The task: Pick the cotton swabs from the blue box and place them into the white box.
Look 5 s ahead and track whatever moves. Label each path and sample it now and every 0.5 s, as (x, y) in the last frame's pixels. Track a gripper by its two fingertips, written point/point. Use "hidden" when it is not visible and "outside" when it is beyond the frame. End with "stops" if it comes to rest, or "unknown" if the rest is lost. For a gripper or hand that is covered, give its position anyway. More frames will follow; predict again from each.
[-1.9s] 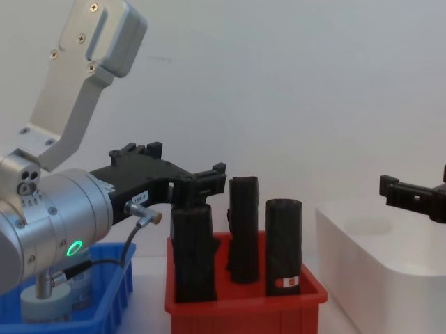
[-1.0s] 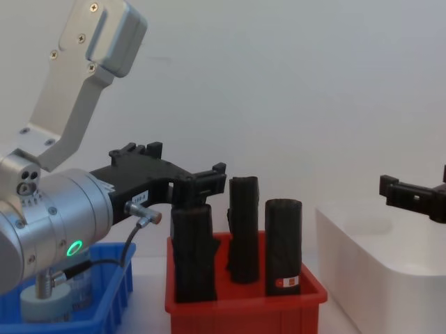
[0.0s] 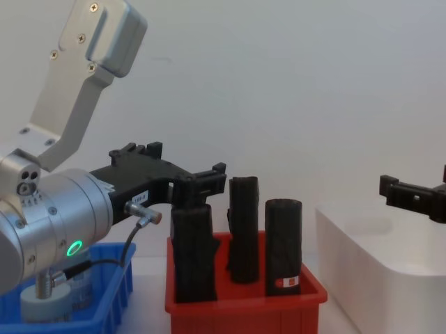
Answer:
black bag roll with red and white label: (284, 264) (284, 264) (284, 264) (284, 264) (284, 264) (284, 264) (284, 264) (284, 259) (284, 230) (305, 179) (359, 151)
right gripper: (385, 185)/(445, 174) (366, 191)/(428, 178) (325, 210)/(381, 196) (287, 223)/(343, 208) (269, 228)/(321, 212) (266, 229)/(310, 215) (263, 231)/(298, 219) (262, 228)/(296, 216) (263, 197)/(298, 186) (286, 144)/(323, 136) (340, 118)/(378, 111)

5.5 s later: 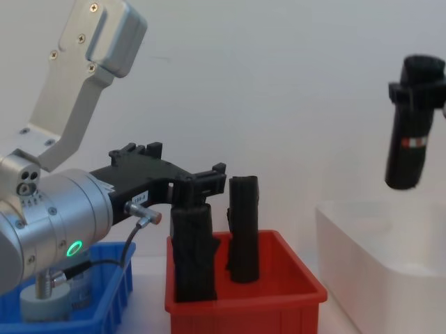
black bag roll with red and white label: (413, 122) (426, 243) (438, 296) hidden hidden hidden hidden hidden hidden hidden hidden
left gripper: (156, 148)/(220, 170) (156, 148)/(220, 170) (155, 148)/(220, 169) (85, 119)/(153, 140) (53, 146)/(120, 163) (20, 173)/(87, 186) (25, 183)/(90, 196) (28, 204)/(92, 216) (30, 233)/(92, 244) (29, 257)/(90, 268) (24, 272)/(85, 286)
right gripper: (393, 93)/(433, 87) (398, 131)/(442, 118) (394, 143)/(445, 134) (395, 147)/(445, 138) stops

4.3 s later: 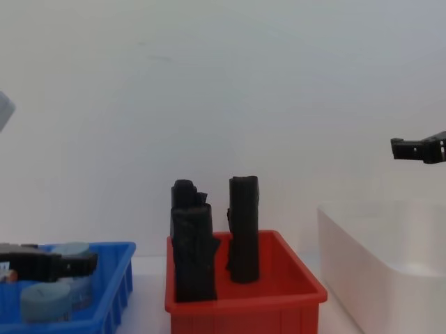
cotton swab jar with blue lid: (47, 318) (47, 318) (47, 318) (46, 316) (43, 312) (40, 308) (49, 252) (62, 183) (117, 98) (201, 33) (310, 4)
left gripper: (31, 250)/(93, 261) (26, 266)/(87, 279) (21, 281)/(82, 296) (18, 287)/(76, 302) (16, 286)/(71, 299) (14, 285)/(65, 296) (24, 228)/(72, 238) (37, 156)/(83, 166) (90, 69)/(137, 76) (170, 10)/(220, 14) (276, 1)/(328, 2)
right gripper: (395, 148)/(445, 138) (395, 148)/(445, 138) (395, 148)/(445, 138) (395, 148)/(445, 138) (395, 148)/(445, 138) (395, 148)/(445, 138) (389, 143)/(442, 130) (381, 138)/(436, 118) (353, 134)/(405, 109) (329, 132)/(377, 100) (316, 131)/(362, 92)

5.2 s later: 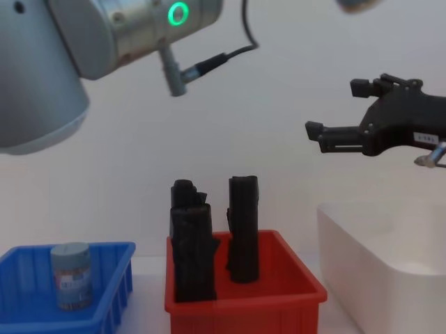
cotton swab jar with blue lid: (346, 0) (354, 0) (304, 0) (289, 7) (296, 41) (294, 68) (293, 89) (294, 98) (296, 97) stops
left gripper: (313, 0)/(365, 0) (321, 0)/(373, 0) (271, 0)/(325, 0) (258, 1)/(313, 2) (266, 12)/(320, 14) (265, 39)/(319, 45) (263, 60)/(318, 67) (264, 71)/(317, 78) stops
right gripper: (311, 130)/(355, 88) (306, 122)/(351, 77) (316, 113)/(363, 66) (314, 115)/(362, 67) (297, 135)/(341, 82) (292, 141)/(337, 87) (288, 141)/(334, 90) (281, 143)/(326, 94) (279, 144)/(323, 102) (278, 144)/(320, 108) (280, 144)/(321, 109)

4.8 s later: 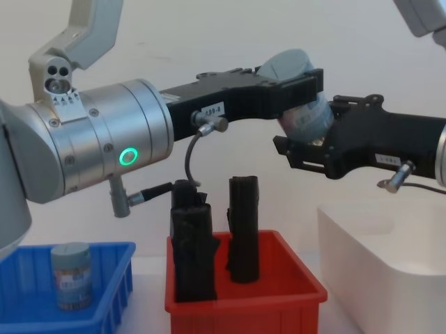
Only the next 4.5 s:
cotton swab jar with blue lid: (297, 97) (302, 98) (308, 99) (357, 105) (412, 126) (421, 149) hidden hidden hidden hidden
left gripper: (264, 73)/(318, 79) (261, 72)/(323, 80) (259, 72)/(328, 81) stops
right gripper: (278, 144)/(319, 109) (284, 144)/(324, 109) (289, 144)/(330, 110) (336, 145)/(380, 120) (388, 160)/(432, 142) (397, 180)/(441, 166) (386, 185)/(436, 174) (377, 185)/(431, 178) stops

